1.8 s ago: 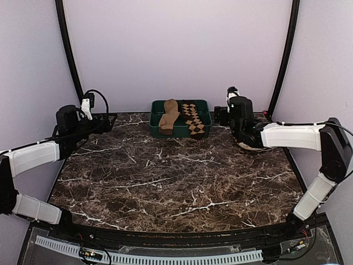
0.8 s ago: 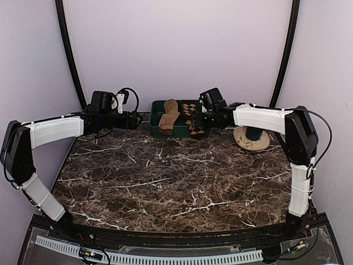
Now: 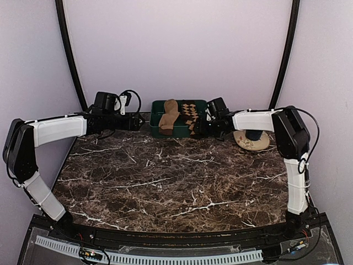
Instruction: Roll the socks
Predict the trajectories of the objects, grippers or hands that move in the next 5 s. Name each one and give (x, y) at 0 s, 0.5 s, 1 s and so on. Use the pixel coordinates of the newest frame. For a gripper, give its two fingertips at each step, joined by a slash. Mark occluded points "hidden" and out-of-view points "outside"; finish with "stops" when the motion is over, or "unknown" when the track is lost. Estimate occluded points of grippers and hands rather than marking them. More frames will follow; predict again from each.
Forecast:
brown argyle sock: (192, 119) (192, 119) (192, 120) (191, 140) (189, 160) (185, 181) stops
robot's left gripper: (130, 121)/(145, 121) (130, 121)/(145, 122) (130, 121)/(145, 122) (129, 120)/(145, 121) (125, 125)/(141, 125) (143, 156)/(159, 160) (156, 170)/(172, 177) (161, 177)/(175, 184) (165, 186)/(175, 191) (169, 191)/(176, 194) (172, 193)/(179, 197)
robot's right gripper: (194, 129)/(207, 132) (193, 132)/(204, 135) (195, 134)/(199, 135) (193, 131)/(195, 131) (190, 166)/(192, 167) (180, 205)/(184, 206) (184, 201)/(197, 202) (201, 159)/(213, 161) (195, 152)/(206, 153) (193, 154)/(203, 155) (194, 155)/(200, 156)

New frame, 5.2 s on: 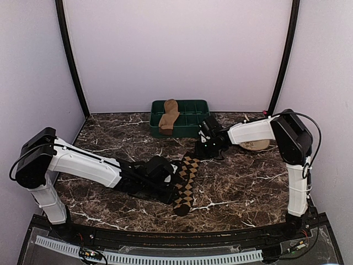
robot's left gripper: (172, 194)/(179, 197) (173, 196)/(180, 199) (174, 198)/(179, 199) (174, 199)/(179, 200) (170, 202)/(175, 203) (168, 203)/(173, 202) (167, 196)/(175, 195) (173, 188)/(181, 188) (169, 185)/(178, 185) (172, 183)/(180, 183) (175, 182)/(177, 182)
robot's right gripper: (194, 156)/(200, 156) (198, 157)/(198, 157) (196, 154)/(196, 154) (194, 150)/(194, 150) (194, 159)/(194, 159) (194, 159)/(197, 158) (193, 154)/(205, 154) (196, 159)/(207, 159) (197, 160)/(204, 161) (199, 160)/(199, 160) (197, 155)/(197, 155)

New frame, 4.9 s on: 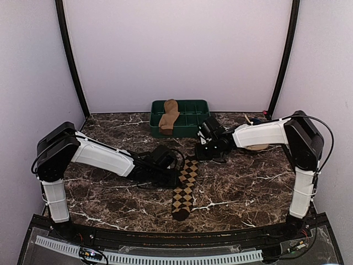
brown argyle sock: (185, 188) (185, 186) (185, 187) (184, 188) (184, 195) (184, 198) (183, 200) (183, 202) (183, 204) stops
robot's right gripper: (197, 156)/(197, 156) (196, 153)/(196, 153) (192, 159)/(192, 159) (189, 167)/(189, 167) (190, 187)/(190, 187) (188, 196)/(188, 196) (187, 203)/(187, 203) (187, 212)/(187, 212) (186, 219)/(186, 219) (185, 228)/(189, 224) (183, 220)/(192, 212)

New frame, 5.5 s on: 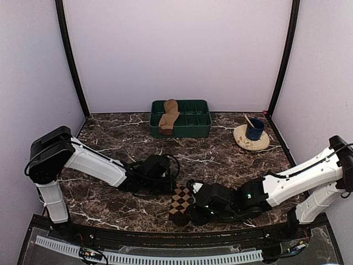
robot's left gripper: (174, 188)/(175, 188) (174, 187)/(174, 187) (173, 187)/(174, 187) (173, 187)/(174, 187) (172, 187)/(172, 187) (170, 186)/(171, 186) (169, 186)/(170, 186) (163, 187)/(167, 187) (155, 189)/(163, 189) (151, 186)/(157, 186) (166, 186)/(171, 187)
robot's right gripper: (185, 213)/(195, 209) (182, 213)/(192, 212) (181, 216)/(190, 215) (181, 214)/(185, 214) (183, 216)/(183, 216) (184, 211)/(184, 211) (191, 216)/(191, 216) (190, 217)/(190, 217) stops

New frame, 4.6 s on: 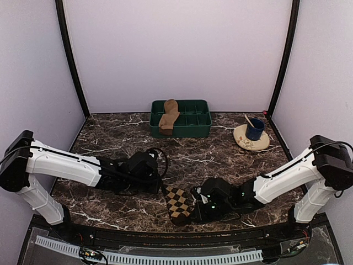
brown argyle sock: (179, 205) (179, 206) (179, 206) (179, 207) (176, 206) (176, 206) (175, 205) (173, 201) (171, 195) (175, 194) (175, 194)
robot's left gripper: (157, 182)/(162, 183) (168, 188)/(172, 189) (171, 196)/(173, 196) (169, 198)/(170, 198) (161, 193)/(163, 194) (159, 193)/(161, 193) (163, 192)/(164, 192) (171, 181)/(172, 182) (170, 161)/(172, 162) (164, 161)/(169, 162) (172, 198)/(175, 199)
robot's right gripper: (189, 219)/(189, 219) (188, 219)/(188, 219) (185, 218)/(190, 217) (187, 202)/(195, 200) (189, 193)/(197, 190) (182, 209)/(183, 209) (178, 219)/(178, 219) (163, 220)/(163, 219) (151, 209)/(155, 206) (179, 186)/(191, 180) (195, 183)/(208, 177)

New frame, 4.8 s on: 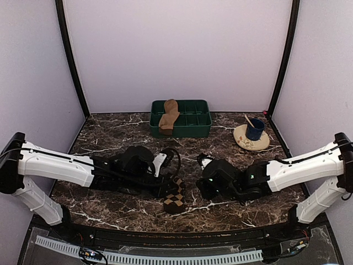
robot's left gripper: (173, 186)/(178, 188) (170, 198)/(172, 199) (168, 200)/(170, 200) stops
robot's right gripper: (196, 183)/(209, 177) (190, 186)/(202, 180) (183, 190)/(195, 184) (177, 187)/(188, 182) (181, 181)/(192, 176) (184, 179)/(196, 175) (193, 185)/(205, 179) (195, 186)/(209, 179) (201, 181)/(208, 178) (181, 175)/(181, 175) (179, 179)/(179, 179)

